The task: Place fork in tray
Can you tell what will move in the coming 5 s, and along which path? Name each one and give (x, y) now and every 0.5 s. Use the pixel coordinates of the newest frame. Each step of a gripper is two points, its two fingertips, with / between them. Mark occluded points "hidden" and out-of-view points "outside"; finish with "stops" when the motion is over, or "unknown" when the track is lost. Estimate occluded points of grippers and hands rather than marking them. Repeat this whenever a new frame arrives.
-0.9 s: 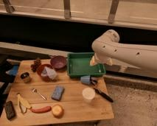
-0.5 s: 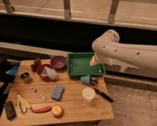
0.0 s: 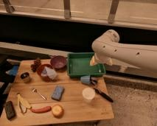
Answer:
robot's right gripper: (93, 65)/(112, 64) (93, 65)/(112, 64) (93, 65)/(112, 64) (89, 65)/(107, 62) (70, 70)/(86, 64) (57, 77)/(73, 68) (57, 78)/(73, 68) (42, 82)/(57, 71) (33, 90)/(47, 77) (32, 91)/(46, 78) (33, 95)/(46, 83)

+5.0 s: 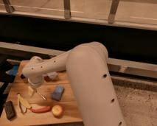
small silver fork: (39, 93) (39, 93) (39, 93) (39, 93) (38, 93) (37, 92) (39, 88) (45, 79) (50, 69) (57, 65) (61, 64)
robot's right gripper: (33, 95)/(46, 83) (31, 96)/(44, 85) (29, 99)/(42, 87) (32, 98)/(41, 89) (37, 93)/(39, 92) (37, 91)/(38, 91) (36, 88)/(37, 87) (39, 77)/(39, 76) (49, 65)/(50, 65) (63, 58)/(64, 58) (65, 57)/(67, 57)

